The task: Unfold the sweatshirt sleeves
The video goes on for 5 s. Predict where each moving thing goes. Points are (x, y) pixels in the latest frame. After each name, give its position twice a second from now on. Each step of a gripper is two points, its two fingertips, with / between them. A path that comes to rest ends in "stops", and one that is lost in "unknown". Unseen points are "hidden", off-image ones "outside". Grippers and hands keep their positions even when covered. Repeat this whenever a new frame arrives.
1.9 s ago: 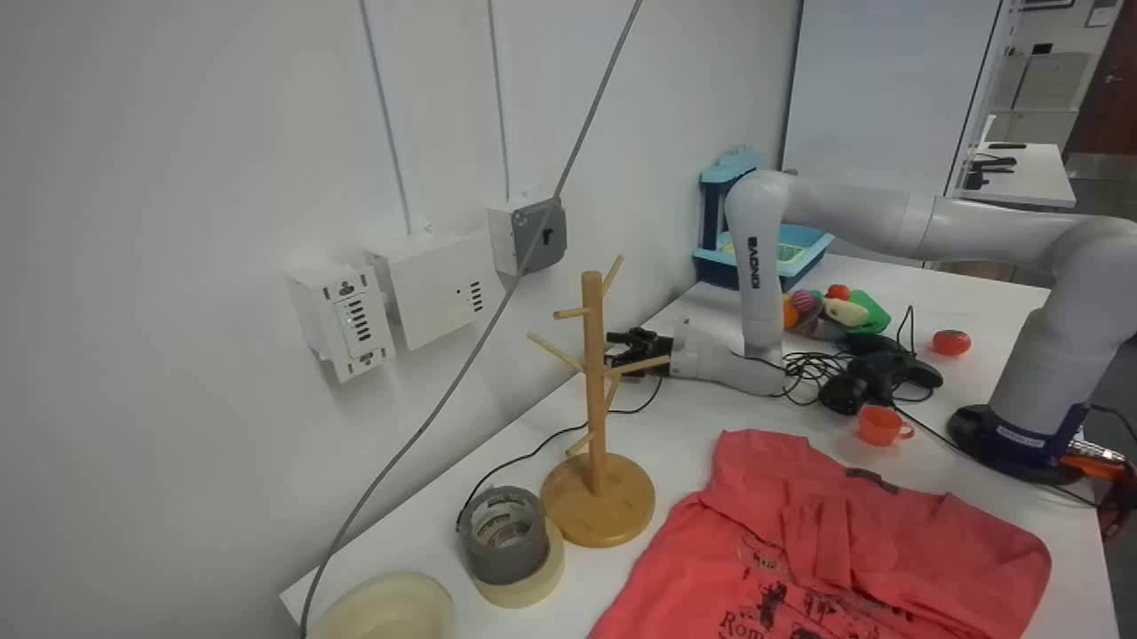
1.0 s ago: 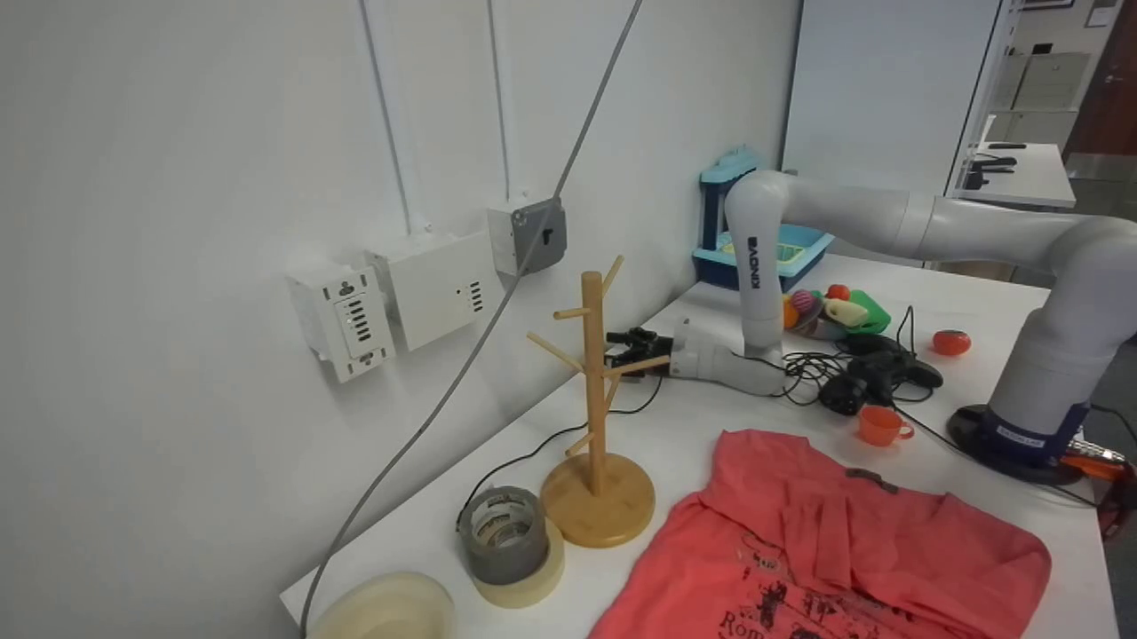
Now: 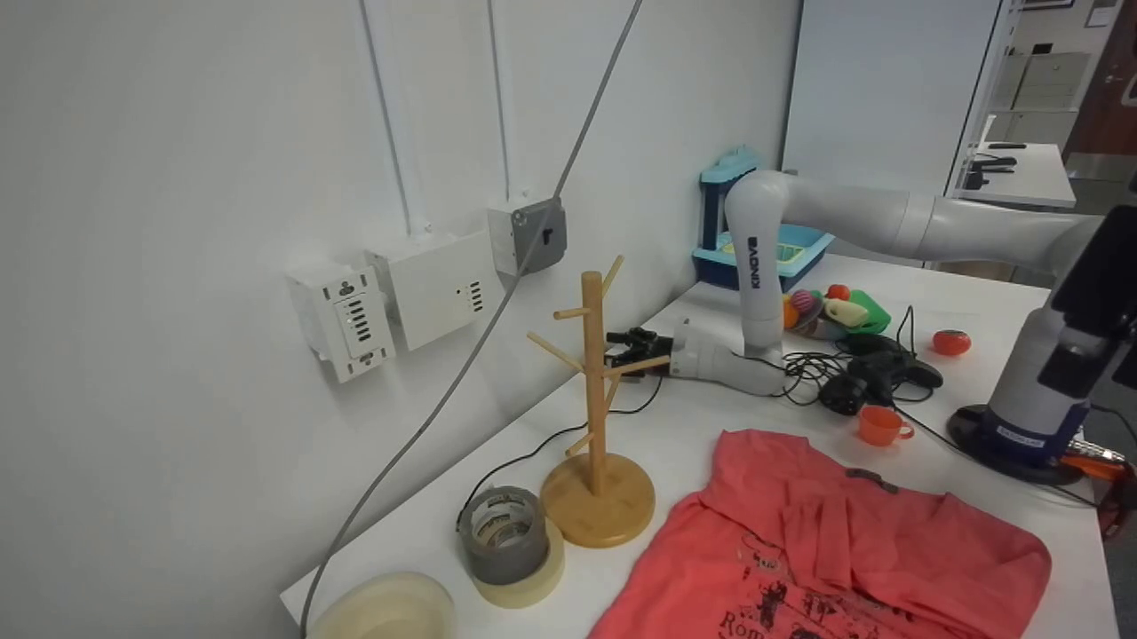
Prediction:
gripper: (1132, 385)/(1063, 389) (1130, 392)/(1061, 397) (1051, 462)/(978, 475) (1024, 486)/(950, 502) (1003, 498)/(936, 523) (948, 509)/(888, 537) (943, 510)/(883, 538) (903, 511)/(843, 534) (890, 540)/(828, 560) (879, 553)/(815, 570) (863, 557)/(806, 571)

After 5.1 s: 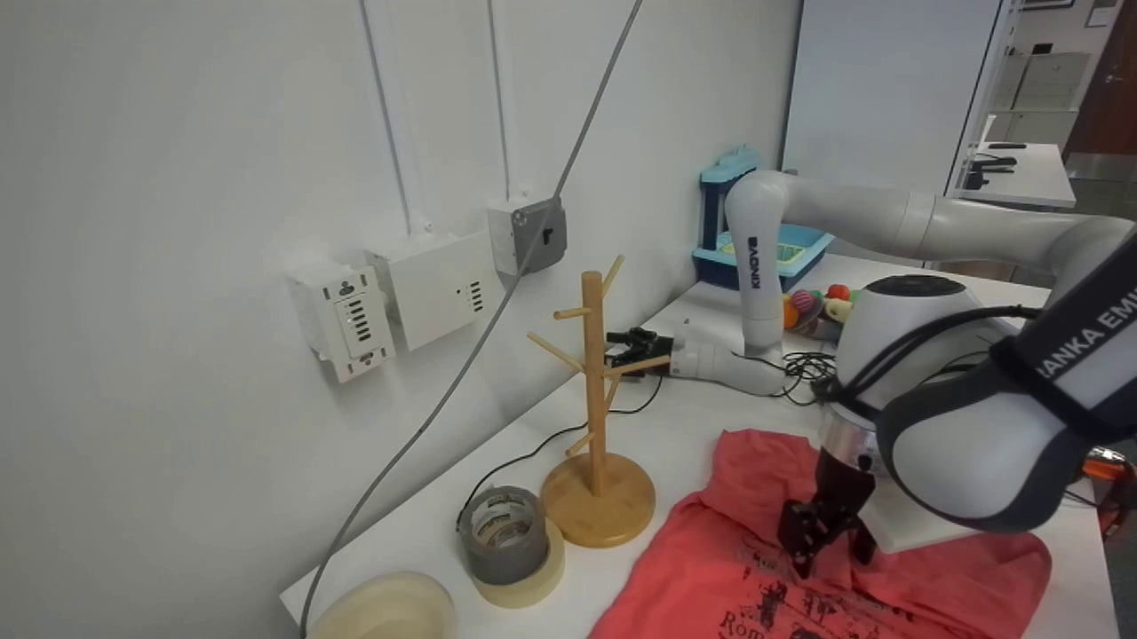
gripper: (859, 558)/(803, 571) (834, 552)/(795, 562) (810, 549)/(808, 550) (784, 563)/(782, 563) (706, 623)/(704, 625) (672, 626)/(670, 628) (820, 563)/(818, 565) (1051, 516)/(1050, 518) outside outside outside

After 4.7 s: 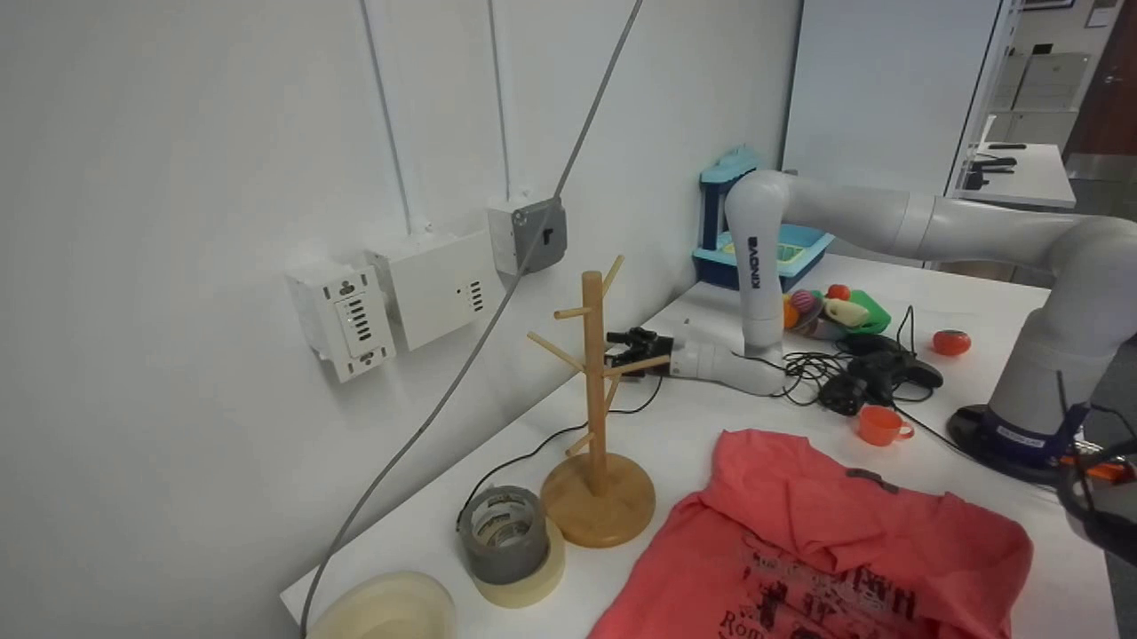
gripper: outside outside outside outside outside outside outside outside (914, 576)/outside stops

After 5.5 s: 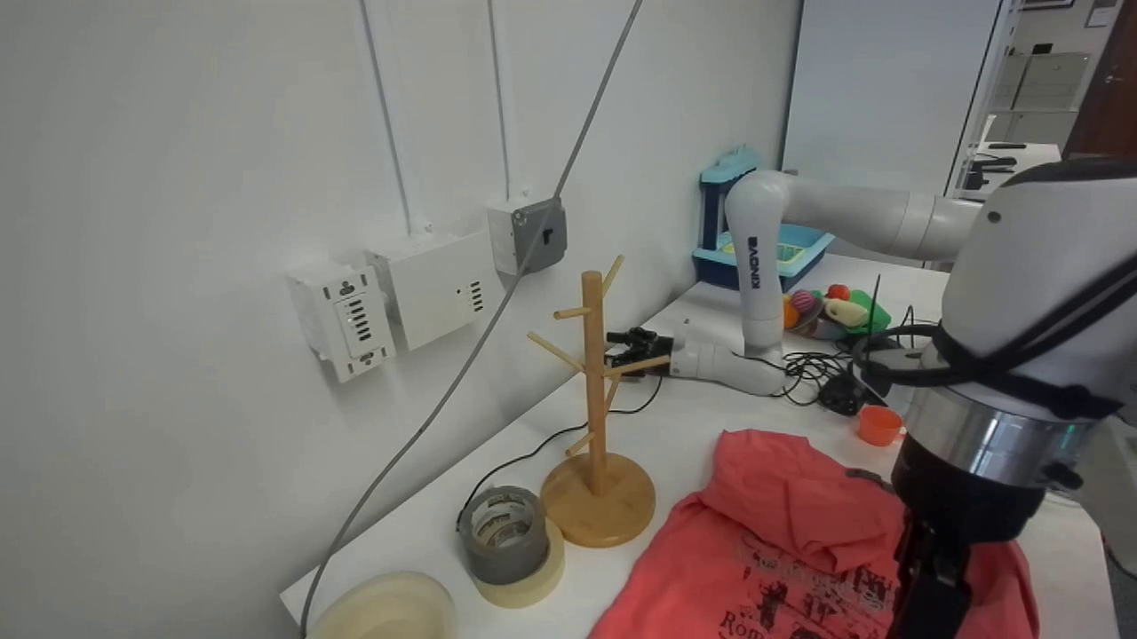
gripper: (906, 563)/outside (858, 514)/(826, 570) (869, 499)/(816, 533) (876, 499)/(817, 527) (883, 492)/(822, 515) (889, 493)/(824, 507) (880, 496)/(813, 500) (882, 501)/(815, 504) (877, 512)/(811, 514) (864, 520)/(809, 520) (838, 521)/(820, 521)

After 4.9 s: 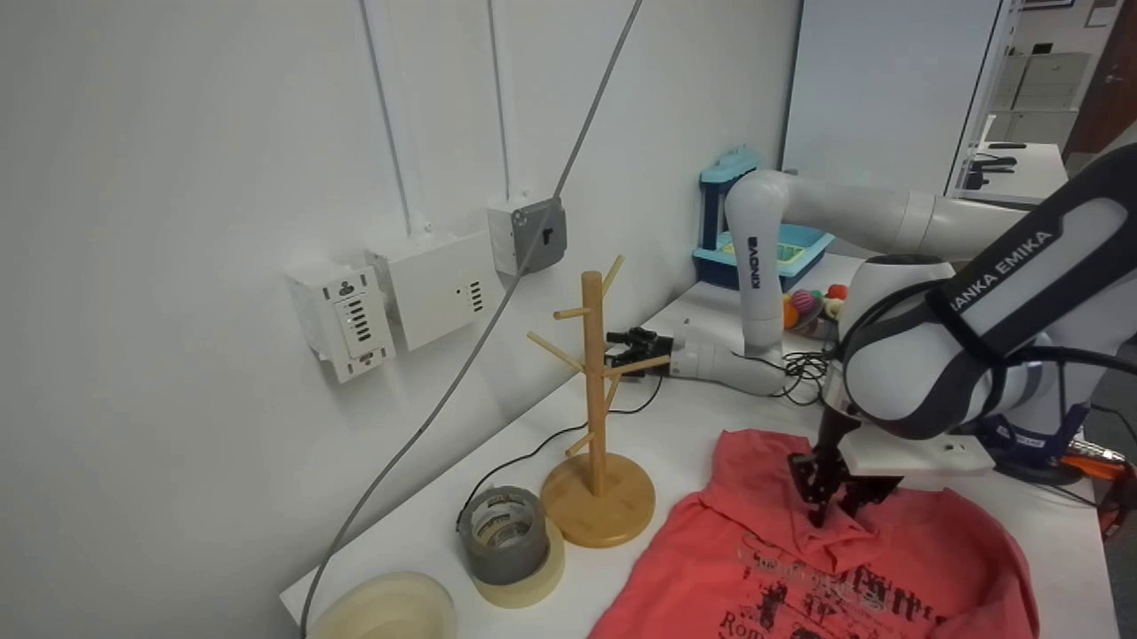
gripper: (845, 522)/(818, 522) (827, 517)/(824, 517) (802, 519)/(799, 520) (758, 547)/(755, 550) (730, 590)/(728, 595) (680, 611)/(678, 617) (670, 585)/(648, 636) (701, 594)/outside (696, 609)/outside (686, 625)/outside outside

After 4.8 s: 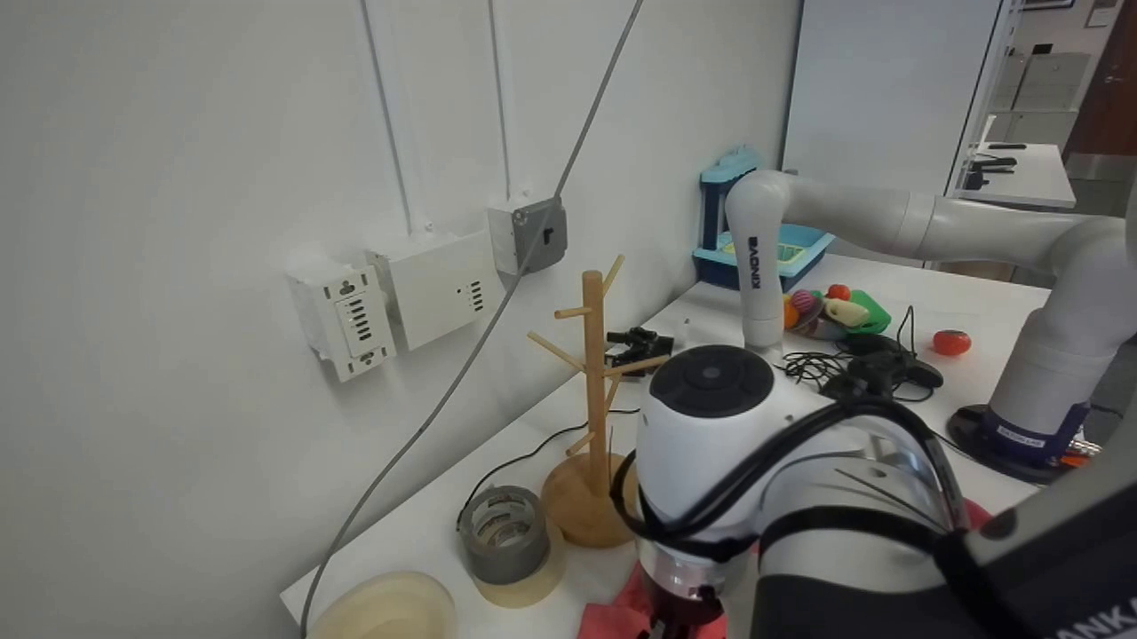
gripper: (683, 637)/outside outside (683, 633)/outside (686, 605)/outside (680, 604)/outside (668, 595)/outside (656, 612)/outside (663, 601)/outside (676, 609)/outside (671, 628)/outside outside

